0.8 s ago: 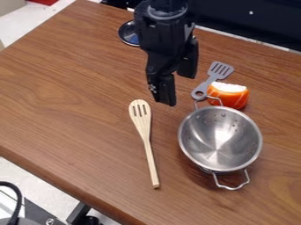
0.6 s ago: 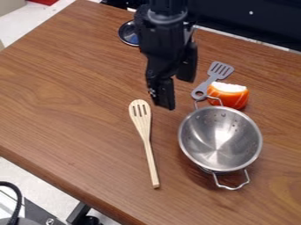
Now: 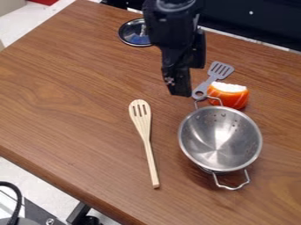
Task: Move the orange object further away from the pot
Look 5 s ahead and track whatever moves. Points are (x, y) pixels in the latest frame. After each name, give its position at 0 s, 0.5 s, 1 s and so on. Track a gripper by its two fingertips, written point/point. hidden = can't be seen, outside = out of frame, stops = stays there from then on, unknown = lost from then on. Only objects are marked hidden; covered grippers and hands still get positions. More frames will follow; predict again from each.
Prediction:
orange salmon sushi toy: (228, 95) (228, 95) (228, 95) (228, 95) (228, 95) (227, 95) (227, 93) (225, 80) (218, 63) (160, 47) (112, 38)
black robot gripper: (182, 94)/(197, 67) (214, 80)/(219, 53) (232, 89)/(235, 62) (235, 103)/(238, 76) (239, 112)/(243, 86) (242, 114)/(245, 94) (243, 110)/(246, 95) (243, 97)/(245, 81) (239, 79)/(241, 64) (181, 58)/(182, 45) (133, 46)/(131, 33)

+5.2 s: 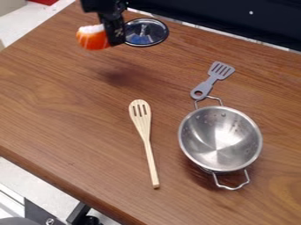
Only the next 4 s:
orange salmon sushi toy: (96, 37) (78, 49) (61, 62) (54, 67) stops
black robot gripper: (118, 44)/(115, 31) (100, 55)/(97, 42) (82, 66)/(78, 53) (76, 69)/(71, 55) (78, 67)/(72, 51) (80, 66)/(72, 47) (96, 62)/(87, 43) (115, 57)/(107, 38) (141, 51)/(134, 30)

